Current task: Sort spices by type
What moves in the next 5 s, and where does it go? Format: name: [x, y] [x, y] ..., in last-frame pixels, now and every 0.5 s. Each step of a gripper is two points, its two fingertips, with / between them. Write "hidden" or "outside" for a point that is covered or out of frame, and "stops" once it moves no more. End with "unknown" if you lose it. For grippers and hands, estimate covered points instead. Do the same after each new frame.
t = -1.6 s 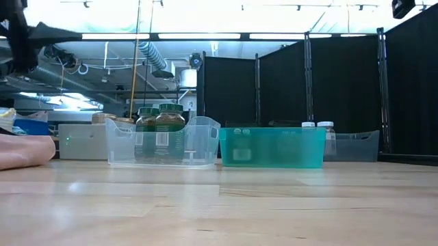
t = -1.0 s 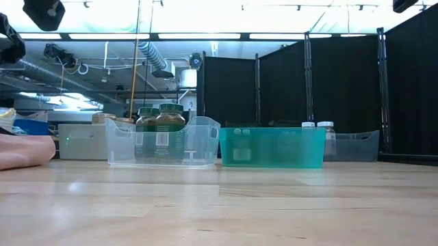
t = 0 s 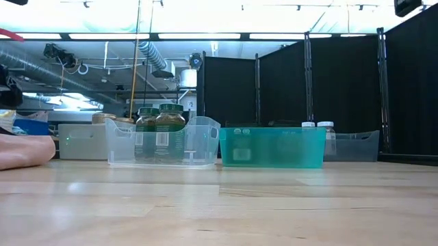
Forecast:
robot's left gripper: outside outside outside outside outside outside [114, 47]/[84, 23] [119, 68]/[99, 51] [119, 67]/[98, 51] [119, 51]/[97, 33] [119, 53]/[98, 31]
robot's right gripper: outside outside outside outside/[362, 25] [373, 29]/[347, 50] [387, 28]/[354, 49] [387, 28]/[354, 50] [387, 38]/[354, 57] [387, 39]/[354, 56] [376, 44]/[348, 59] [376, 44]/[348, 59]

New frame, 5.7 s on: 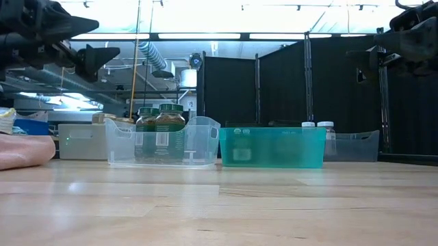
robot's left gripper: [119, 49]/[98, 25] [120, 58]/[99, 37] [119, 46]/[97, 23] [119, 49]/[98, 29] [120, 72]/[102, 51] [121, 79]/[105, 60] stops

